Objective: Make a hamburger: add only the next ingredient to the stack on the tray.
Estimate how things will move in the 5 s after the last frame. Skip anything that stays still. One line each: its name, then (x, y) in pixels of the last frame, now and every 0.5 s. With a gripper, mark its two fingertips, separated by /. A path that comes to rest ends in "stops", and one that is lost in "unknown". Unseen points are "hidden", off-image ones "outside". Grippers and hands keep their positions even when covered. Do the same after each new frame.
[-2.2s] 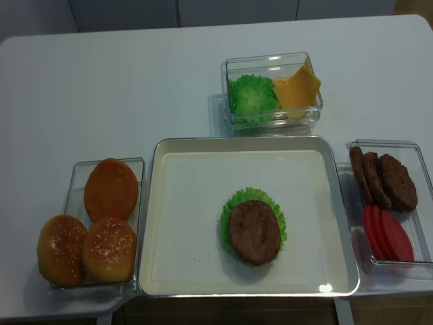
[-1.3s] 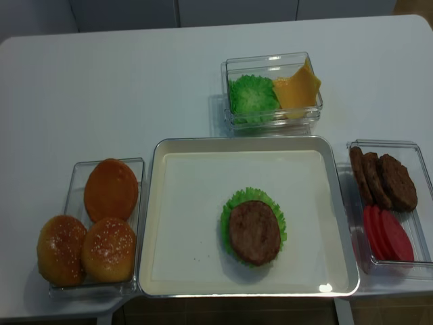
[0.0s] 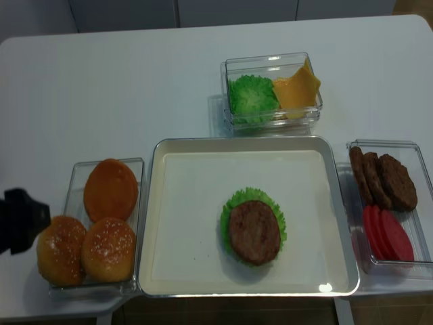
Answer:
sesame top bun: (63, 251) (63, 251) (63, 251) (63, 251) (63, 251) (63, 251) (64, 250) (62, 224) (68, 125) (139, 140) (222, 179)
black robot gripper: (49, 213)/(32, 238) (47, 211)/(33, 229) (48, 223)/(36, 235) (54, 230)/(43, 240) (61, 232)/(48, 244) (62, 234)/(51, 245) (62, 235)/(53, 245) (58, 208)/(50, 218) (57, 111)/(49, 123) (129, 126)/(121, 137) (215, 164)/(206, 175)

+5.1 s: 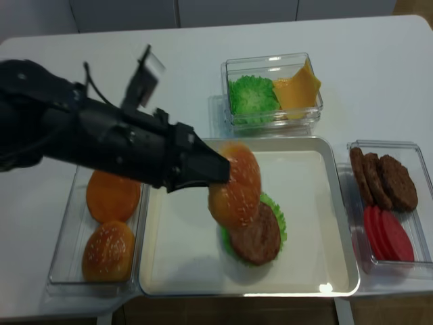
sesame top bun: (235, 186) (259, 200) (262, 208) (260, 211) (258, 211) (259, 217) (257, 218) (258, 213) (259, 210) (259, 210) (258, 214)
black robot gripper: (229, 171)/(220, 181) (254, 179)/(245, 192) (257, 187)/(247, 199) (254, 189)/(246, 202) (251, 189)/(243, 202) (253, 194)/(244, 207) (251, 196)/(243, 208) (253, 191)/(244, 204) (253, 188)/(244, 202) (253, 189)/(244, 202) (252, 193)/(243, 206)

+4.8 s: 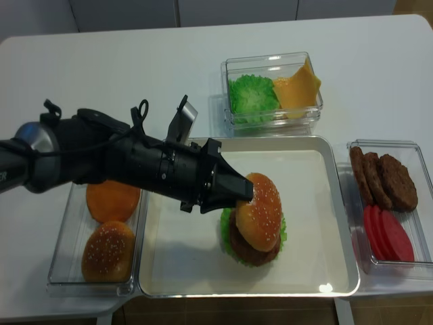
sesame top bun: (258, 212) (258, 217) (258, 213) (258, 214) (258, 218) (253, 218) (252, 220) (250, 220) (249, 219) stops
black robot gripper: (253, 191)/(244, 204) (251, 196)/(242, 210) (251, 192)/(242, 207) (252, 192)/(243, 208) (254, 192)/(243, 213) (252, 192)/(239, 213) (256, 193)/(240, 217) (258, 192)/(239, 218) (256, 190)/(237, 216) stops

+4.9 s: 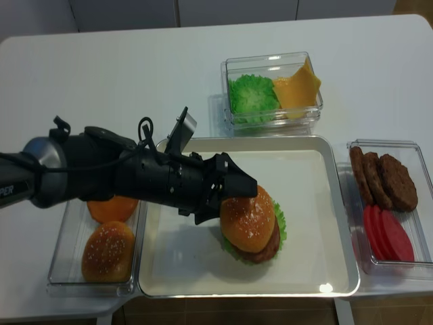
sesame top bun: (247, 218) (248, 219) (248, 220) (248, 221) (248, 222) (250, 223) (251, 224) stops
black robot gripper: (257, 188)/(237, 214) (258, 187)/(237, 215) (256, 189)/(234, 214) (253, 191)/(231, 213) (250, 193)/(227, 212) (251, 192)/(227, 211) (251, 189)/(225, 207) (251, 187)/(225, 205) (236, 182)/(211, 196) (187, 191)/(162, 200) (117, 216)/(90, 235)

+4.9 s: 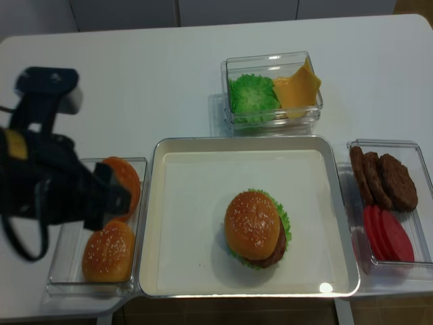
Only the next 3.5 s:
black robot gripper: (129, 202)/(101, 221) (58, 284)/(34, 309) outside outside outside outside outside outside

